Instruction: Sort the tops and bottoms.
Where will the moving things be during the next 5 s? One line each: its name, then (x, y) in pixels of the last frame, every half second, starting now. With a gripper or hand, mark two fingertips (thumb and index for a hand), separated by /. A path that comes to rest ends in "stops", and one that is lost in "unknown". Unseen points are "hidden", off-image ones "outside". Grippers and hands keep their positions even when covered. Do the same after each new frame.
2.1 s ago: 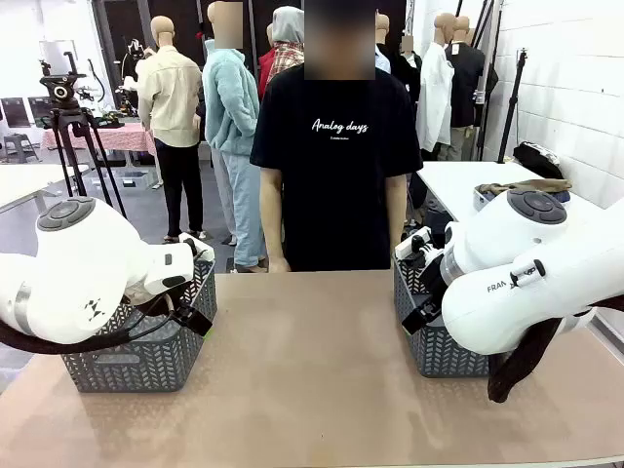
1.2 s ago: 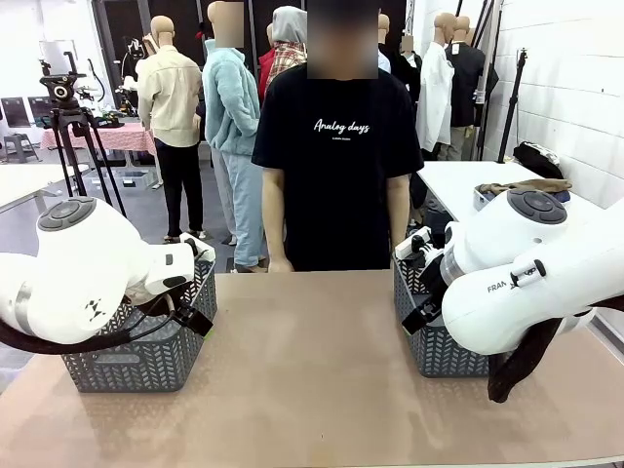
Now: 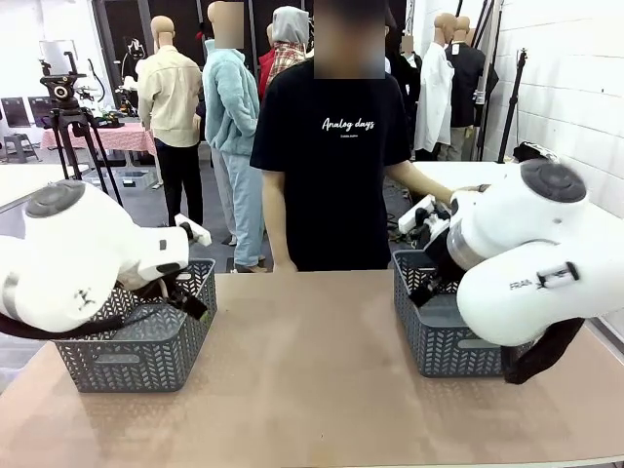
translucent plastic tray: hidden hidden hidden hidden (475, 149) (351, 198) (283, 209) (298, 236) (307, 308) (304, 305) (297, 292)
teal shirt: hidden hidden hidden hidden hidden hidden hidden (289, 236) (305, 307) (300, 315) (300, 308)
dark blue denim garment: hidden hidden hidden hidden (480, 133) (339, 184) (275, 189) (314, 202) hidden (311, 328) (311, 328)
khaki garment: hidden hidden (520, 181) (496, 152) (472, 123) (348, 169) (296, 187) (325, 200) hidden hidden hidden
hand on the left: (297, 281)/(290, 292) (302, 281)/(294, 292) (314, 272)/(308, 284) (356, 228)/(357, 240) (397, 184)/(406, 196) (289, 175)/(301, 210) (257, 148)/(240, 168) (275, 184)/(268, 209) (318, 241)/(308, 256) (306, 242)/(294, 254) (291, 221)/(280, 234)
hand on the right: (465, 200)/(477, 211) (478, 190)/(488, 200) (483, 182)/(490, 192) (458, 158)/(466, 170) (433, 135)/(442, 147) (402, 173)/(405, 193) (362, 176)/(364, 207) (334, 213)/(321, 237) (348, 273)/(327, 291) (361, 265)/(337, 282) (341, 260)/(322, 274)
robot's left gripper: (202, 316)/(172, 295) (192, 283)/(159, 262) (196, 306)/(165, 287) (196, 307)/(165, 287) (196, 307)/(165, 287) (196, 307)/(165, 287) (196, 307)/(165, 287) (196, 307)/(165, 287) (196, 304)/(164, 284) (180, 268)/(147, 252) (176, 267)/(145, 253)
robot's right gripper: (444, 274)/(414, 299) (451, 252)/(418, 277) (451, 277)/(418, 297) (452, 274)/(418, 294) (452, 275)/(418, 295) (452, 275)/(418, 295) (452, 275)/(418, 295) (452, 275)/(418, 295) (452, 268)/(418, 289) (467, 229)/(429, 245) (484, 222)/(445, 234)

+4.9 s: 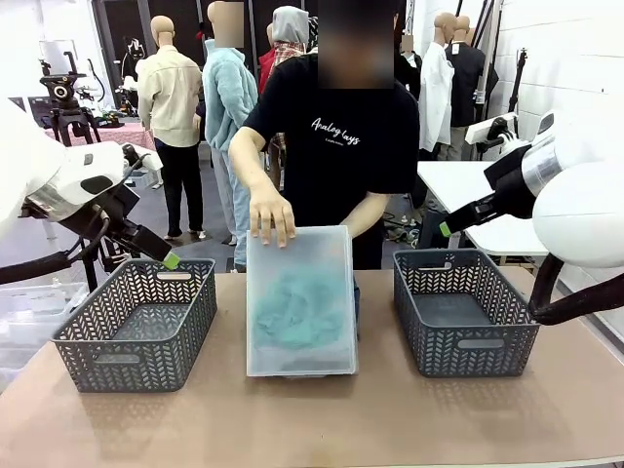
translucent plastic tray: (301, 302) (302, 239) (390, 160) (485, 200) (497, 203) hidden hidden hidden hidden hidden hidden
hand on the left: (293, 234)/(283, 247) (290, 172)/(282, 187) (337, 142)/(340, 162) (388, 201)/(381, 213) (330, 260)/(323, 270) (293, 266)/(285, 278) (298, 267)/(291, 279) (297, 267)/(290, 279) (293, 267)/(286, 279) (290, 267)/(284, 279) (288, 267)/(281, 279)
hand on the right: (337, 257)/(318, 273) (367, 250)/(350, 262) (430, 181)/(419, 196) (463, 192)/(475, 187) (465, 205)/(480, 190) (428, 227)/(419, 235) (415, 256)/(425, 263) (403, 262)/(408, 273) (397, 266)/(402, 277) (394, 267)/(398, 278) (390, 268)/(395, 279)
robot's left gripper: (174, 265)/(143, 251) (175, 265)/(144, 251) (175, 265)/(144, 250) (175, 265)/(144, 250) (175, 265)/(144, 250) (175, 265)/(144, 250) (175, 265)/(144, 250) (175, 265)/(144, 250) (175, 265)/(144, 250) (177, 265)/(146, 250) (249, 278)/(222, 256)

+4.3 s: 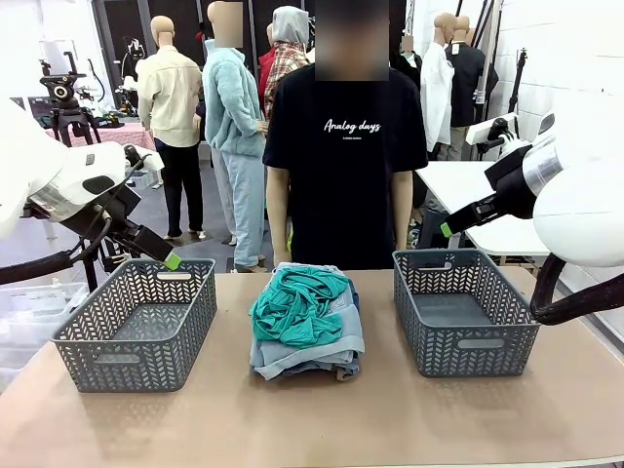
teal shirt: (299, 306) (299, 306) (299, 306) (299, 306) (299, 308) (299, 309) (299, 309) (299, 308) (299, 307) (306, 285) (313, 263)
hand on the left: (292, 267)/(285, 279) (289, 267)/(282, 279) (286, 267)/(279, 279) (282, 268)/(276, 279) (276, 269)/(269, 281) (270, 271)/(263, 283) stops
hand on the right: (395, 266)/(400, 278) (392, 267)/(397, 279) (389, 268)/(393, 280) (385, 269)/(390, 281) (379, 271)/(384, 283) (373, 273)/(379, 285) stops
robot's left gripper: (175, 265)/(144, 250) (214, 267)/(185, 247) (281, 298)/(256, 275) (289, 304)/(263, 283) (304, 305)/(278, 285) (304, 306)/(284, 292) (300, 305)/(293, 301) (297, 296)/(296, 296) (302, 287)/(301, 287) (317, 207)/(315, 206) (312, 137)/(311, 136)

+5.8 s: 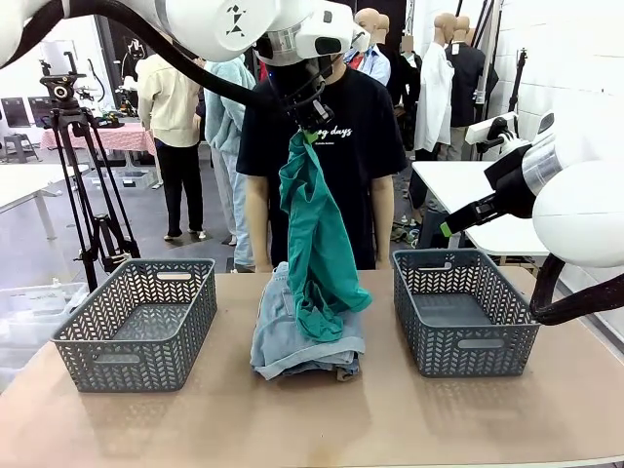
teal shirt: (319, 246) (319, 246) (319, 246) (319, 246) (319, 246) (319, 246) (319, 246) (315, 233) (248, 194) (191, 174) (169, 175)
hand on the left: (274, 273)/(267, 285) (287, 270)/(280, 282) (297, 268)/(291, 280) (292, 262)/(286, 273) (238, 232)/(233, 244) (173, 206)/(165, 226) (167, 221)/(157, 247) (168, 222)/(159, 246) (160, 214)/(150, 236) (183, 221)/(174, 241) (234, 242)/(224, 258)
hand on the right: (376, 273)/(382, 285) (391, 270)/(397, 282) (401, 269)/(406, 280) (403, 268)/(408, 280) (405, 268)/(409, 279) (407, 267)/(412, 279) stops
robot's left gripper: (312, 139)/(311, 138) (312, 139)/(311, 138) (312, 139)/(311, 138) (312, 139)/(311, 138) (312, 139)/(311, 138) (312, 139)/(311, 138) (312, 139)/(311, 137) (312, 137)/(310, 136) (241, 72)/(240, 71) (152, 49)/(151, 47) (127, 74)/(125, 73)

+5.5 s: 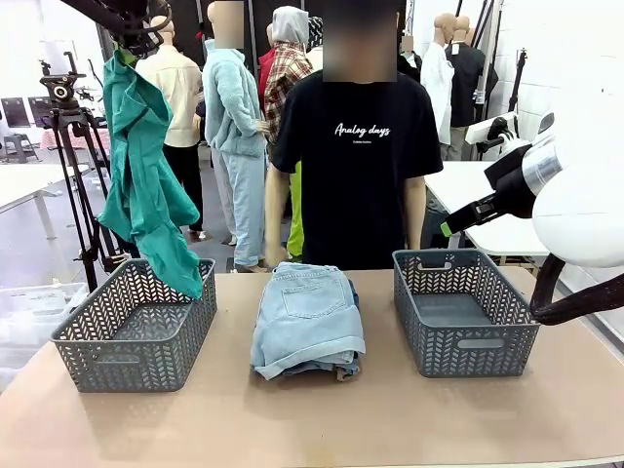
teal shirt: (146, 176) (134, 225) (122, 273) (128, 281) (134, 295) (140, 310) (144, 322) (140, 324) stops
hand on the left: (285, 263)/(275, 276) (291, 266)/(283, 278) (297, 268)/(291, 280) (287, 272)/(279, 284) (281, 273)/(274, 285) (276, 274)/(268, 286) (271, 275)/(264, 287) stops
hand on the right: (407, 267)/(411, 279) (405, 267)/(409, 279) (403, 267)/(408, 279) (393, 270)/(399, 282) (386, 271)/(392, 283) (380, 273)/(386, 285) (375, 274)/(381, 286) stops
robot's left gripper: (127, 60)/(126, 58) (81, 105)/(80, 104) (106, 176)/(105, 175) (116, 188)/(115, 188) (130, 201)/(128, 200) (145, 277)/(144, 277) (132, 287)/(130, 287) (142, 281)/(120, 279) (148, 256)/(105, 252) stops

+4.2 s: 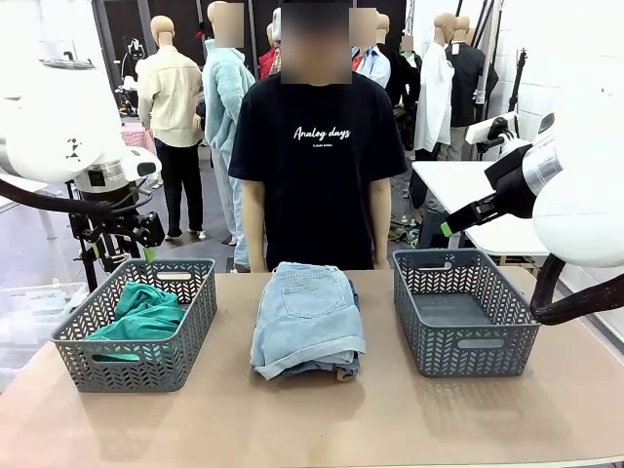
robot's left gripper: (150, 259)/(104, 255) (150, 261)/(105, 256) (150, 260)/(105, 256) (150, 260)/(105, 256) (150, 260)/(105, 256) (182, 247)/(140, 244) (172, 210)/(133, 209) (163, 219)/(128, 215) stops
robot's right gripper: (485, 218)/(446, 230) (485, 218)/(446, 230) (485, 218)/(446, 230) (485, 218)/(446, 230) (485, 218)/(446, 230) (485, 218)/(446, 230) (485, 218)/(446, 230) (485, 218)/(446, 230) (433, 219)/(397, 230) (352, 249)/(322, 259) (347, 253)/(318, 262)

